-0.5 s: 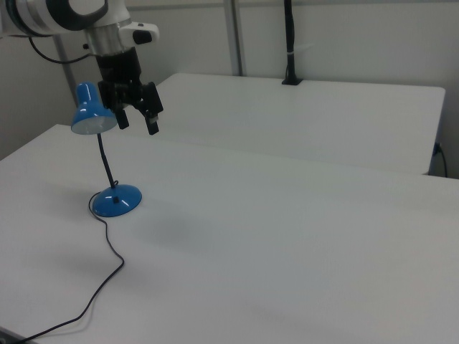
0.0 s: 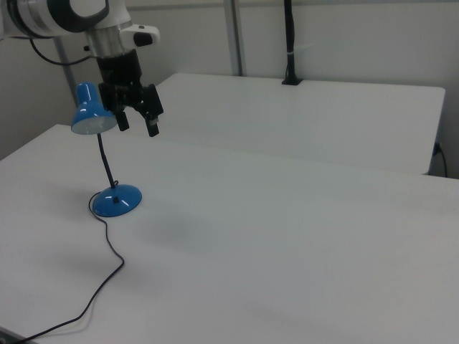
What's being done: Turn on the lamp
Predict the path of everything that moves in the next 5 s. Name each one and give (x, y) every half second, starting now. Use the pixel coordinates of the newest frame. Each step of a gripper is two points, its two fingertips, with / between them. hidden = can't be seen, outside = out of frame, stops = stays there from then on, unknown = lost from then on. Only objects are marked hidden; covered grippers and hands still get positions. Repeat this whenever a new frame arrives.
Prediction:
gripper: (154, 135)/(128, 130) (155, 137)/(128, 132) (146, 141)/(140, 140) (143, 142)/(142, 142) (141, 146)/(141, 146) (131, 160)/(131, 160) (119, 183)/(119, 183) (117, 193)/(116, 193) (117, 194)/(117, 194) stops

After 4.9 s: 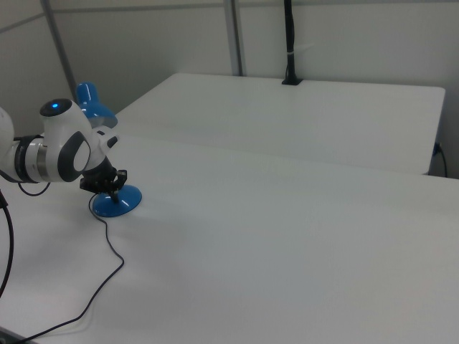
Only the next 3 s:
gripper: (116, 197)/(116, 197) (116, 196)/(116, 196) (116, 195)/(116, 195) (117, 194)/(116, 194) (120, 202)/(119, 202) (144, 196)/(143, 196) (149, 159)/(142, 158)

